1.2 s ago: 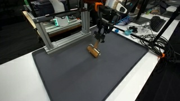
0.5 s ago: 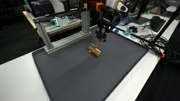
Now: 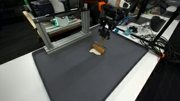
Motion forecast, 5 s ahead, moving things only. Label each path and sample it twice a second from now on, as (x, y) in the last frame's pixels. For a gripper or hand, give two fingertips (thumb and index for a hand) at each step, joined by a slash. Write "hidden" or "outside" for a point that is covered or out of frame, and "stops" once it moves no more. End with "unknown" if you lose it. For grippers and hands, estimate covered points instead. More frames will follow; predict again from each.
wooden dough roller: (100, 47) (103, 45) (101, 44) (98, 44) (97, 46) (96, 47) (94, 47) (93, 46) (96, 31) (99, 16) (95, 16)
gripper: (107, 34)/(103, 32) (109, 33)/(105, 31) (109, 32)/(105, 30) (105, 31)/(101, 29) (105, 34)/(100, 32) (105, 35)/(100, 33) (102, 39)/(97, 36) (101, 31)/(98, 29) outside outside outside

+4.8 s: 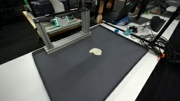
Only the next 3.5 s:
wooden dough roller: (99, 16) (90, 16) (87, 17) (83, 17) (80, 17) (80, 19) (79, 21) (78, 22)
human hand: (107, 7)/(108, 8) (111, 9)/(112, 10) (111, 9)/(112, 10) (109, 9)/(111, 10) stops
gripper: outside outside outside outside outside (76, 1)/(81, 1) (75, 3)/(80, 2) (73, 4)/(80, 3)

